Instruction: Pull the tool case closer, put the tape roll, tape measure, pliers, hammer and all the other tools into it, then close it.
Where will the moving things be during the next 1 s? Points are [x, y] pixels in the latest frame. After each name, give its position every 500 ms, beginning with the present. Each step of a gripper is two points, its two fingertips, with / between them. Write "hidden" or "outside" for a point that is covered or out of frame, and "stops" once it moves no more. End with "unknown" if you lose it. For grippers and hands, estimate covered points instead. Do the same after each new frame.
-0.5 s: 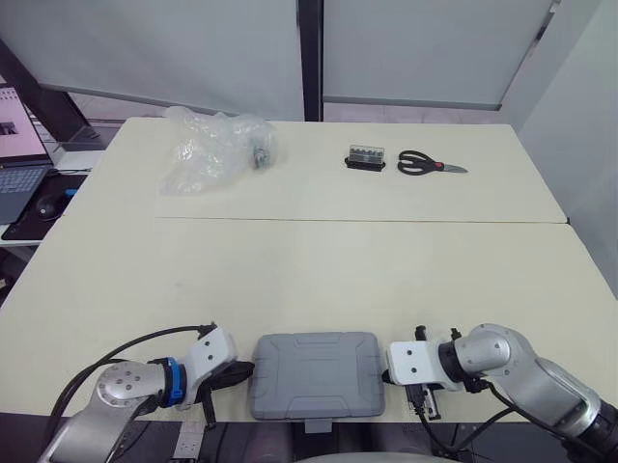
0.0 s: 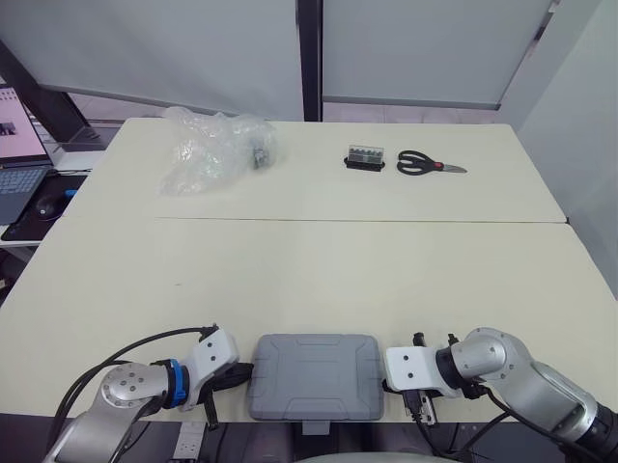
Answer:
left gripper: [258, 369]/[257, 367] [232, 362]/[231, 358] [192, 350]/[191, 346]
right gripper: [381, 386]/[381, 383] [406, 374]/[406, 370] [443, 354]/[443, 350]

